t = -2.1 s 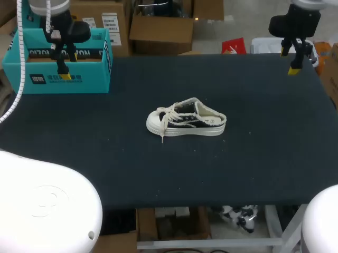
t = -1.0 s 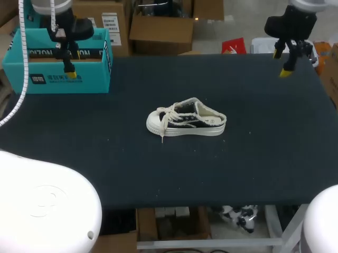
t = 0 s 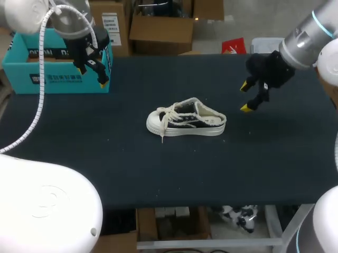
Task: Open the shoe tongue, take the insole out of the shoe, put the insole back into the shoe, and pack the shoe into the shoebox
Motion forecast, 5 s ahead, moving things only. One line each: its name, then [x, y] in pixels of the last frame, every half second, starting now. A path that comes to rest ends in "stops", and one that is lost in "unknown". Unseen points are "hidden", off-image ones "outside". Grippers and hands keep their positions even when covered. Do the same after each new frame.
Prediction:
robot's left gripper: [93, 76] [109, 79] [129, 82] [144, 87] [147, 88] [154, 89] [175, 94] [190, 99] [190, 104] [184, 102] [164, 101]
robot's right gripper: [246, 97] [237, 108] [227, 117] [220, 124] [215, 125] [213, 125] stops

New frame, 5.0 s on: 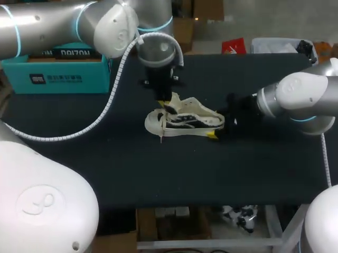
robot's left gripper: [164, 101] [160, 103] [161, 85] [176, 80] [182, 82] [189, 96] [189, 111] [187, 119] [189, 126] stops

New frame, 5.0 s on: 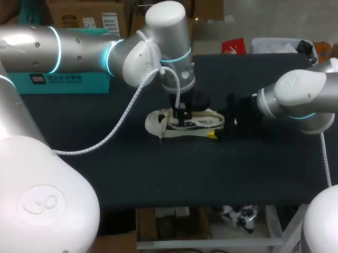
blue and white insole: [186, 122] [186, 121] [186, 119] [187, 119] [189, 118] [190, 115] [191, 113] stops
robot's left gripper: [188, 125] [188, 120] [189, 116] [191, 116] [194, 112] [192, 109] [196, 107] [200, 108] [205, 113] [207, 112] [207, 108]

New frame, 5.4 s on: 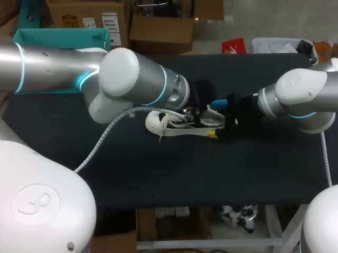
blue and white insole: [192, 112] [205, 102] [213, 94] [215, 84] [208, 76] [171, 79] [142, 87] [126, 94] [124, 94] [129, 84] [139, 67]
robot's left gripper: [206, 103] [216, 92] [222, 82] [221, 68] [207, 59] [172, 60] [137, 70] [126, 77] [123, 78] [127, 66] [137, 48]
robot's right gripper: [213, 125] [213, 125] [218, 122] [229, 119] [228, 101] [215, 94] [200, 97] [195, 102] [194, 103] [193, 102] [194, 107]

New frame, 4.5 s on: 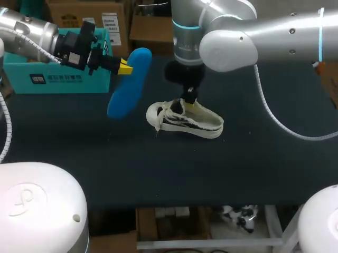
black and white canvas shoe: [185, 118] [183, 121] [186, 130] [190, 131] stops
blue and white insole: [129, 84] [139, 67] [146, 65] [149, 64] [150, 57] [153, 63] [156, 70] [158, 72] [157, 74] [156, 78] [160, 85]
robot's left gripper: [127, 66] [137, 48] [143, 46] [144, 44] [144, 35] [144, 40] [147, 47] [147, 48] [146, 50] [144, 54] [146, 58]
robot's right gripper: [193, 102] [194, 107] [197, 117] [204, 117] [211, 112] [217, 114] [223, 116] stops

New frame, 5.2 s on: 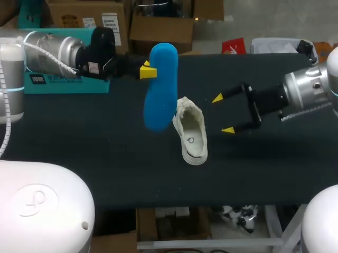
blue and white insole: [161, 87] [174, 99] [187, 110] [193, 118] [194, 122] [195, 126] [197, 129] [197, 131] [200, 132] stops
robot's left gripper: [152, 69] [164, 87] [180, 104] [186, 114] [185, 118] [181, 119] [161, 102] [159, 95] [157, 92] stops
robot's right gripper: [222, 116] [207, 119] [203, 126] [202, 128] [203, 130] [204, 132] [203, 135] [202, 136] [205, 137] [206, 135] [206, 133]

